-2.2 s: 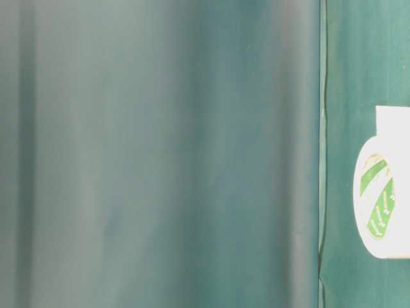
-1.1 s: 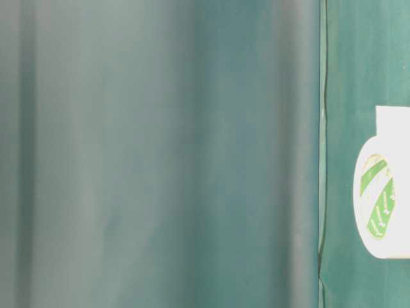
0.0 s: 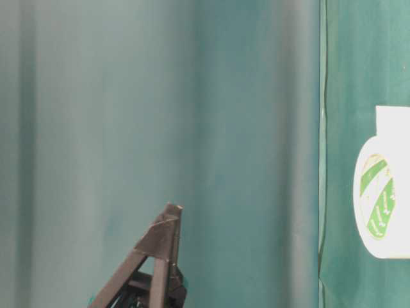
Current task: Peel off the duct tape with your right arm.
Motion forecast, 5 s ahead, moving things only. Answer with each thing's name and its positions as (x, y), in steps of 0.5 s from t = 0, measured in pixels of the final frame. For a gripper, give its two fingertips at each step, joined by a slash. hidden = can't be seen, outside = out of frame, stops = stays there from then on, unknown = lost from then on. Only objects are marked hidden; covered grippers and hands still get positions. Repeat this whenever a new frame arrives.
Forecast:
white duct tape roll: (394, 194) (394, 194) (394, 194) (394, 194) (394, 194) (394, 194) (394, 194) (394, 195) (391, 203) (349, 199) (281, 182)
left gripper: (179, 207)/(172, 205) (229, 213)/(216, 205) (280, 220)/(261, 205) (324, 220)/(303, 203) (363, 216)/(345, 199) (402, 211)/(386, 195) (409, 205)/(397, 194) (409, 198)/(405, 194) (409, 208)/(409, 205) (376, 203)/(370, 200) (316, 180)/(300, 178)

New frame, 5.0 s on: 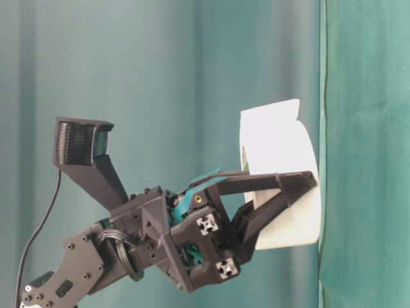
white duct tape roll: (281, 182) (266, 181) (266, 184) (265, 184) (265, 183) (265, 183) (266, 183) (264, 178) (256, 154) (248, 130) (232, 106)
left gripper: (315, 180)/(300, 178) (299, 179)/(285, 178) (299, 183)/(285, 181) (299, 182)/(284, 180) (299, 182)/(284, 180) (299, 182)/(284, 180) (299, 183)/(285, 181) (303, 184)/(286, 179) (321, 188)/(291, 172) (340, 193)/(295, 165) (340, 186)/(286, 151)
right gripper: outside (224, 51)/(210, 67) (240, 99)/(226, 104) (250, 117)/(235, 114) (253, 120)/(241, 114) (250, 120)/(246, 117) (250, 119)/(248, 117) (252, 120)/(250, 118) (258, 123)/(257, 121) (265, 125)/(263, 123) (270, 129)/(268, 127)

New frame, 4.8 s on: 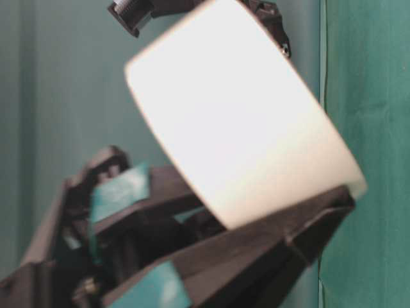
white duct tape roll: (243, 116) (215, 91) (186, 67) (103, 72) (52, 103) (49, 114) (68, 154) (101, 192) (187, 221) (274, 250) (348, 274)
left gripper: (351, 196)/(298, 160) (324, 172)/(269, 136) (297, 148)/(240, 112) (209, 133)/(157, 109) (140, 130)/(96, 123) (105, 132)/(67, 140) (143, 196)/(96, 196) (186, 251)/(133, 245) (250, 271)/(204, 268) (314, 292)/(276, 290) (365, 307)/(333, 307)
right gripper: (269, 127)/(267, 125) (271, 132)/(269, 131) (273, 138)/(271, 136) (276, 145)/(274, 143) (280, 145)/(278, 143) (291, 146)/(289, 144) (292, 146)/(290, 144) (293, 146)/(291, 144) (293, 144)/(291, 143) stops

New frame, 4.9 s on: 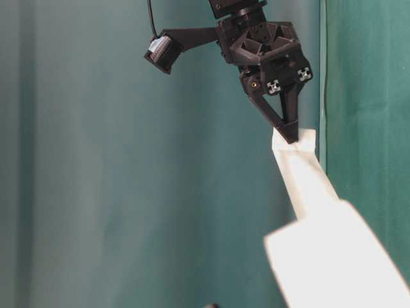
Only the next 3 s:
white duct tape roll: (343, 273) (368, 279) (365, 276) (372, 289) (375, 291) (385, 302) (386, 302)
right gripper: (293, 142)/(291, 140) (297, 141)/(295, 139) (315, 132)/(313, 130) (320, 129)/(318, 127) (319, 125)/(317, 123) (312, 113)/(308, 112) (305, 107)/(300, 107)

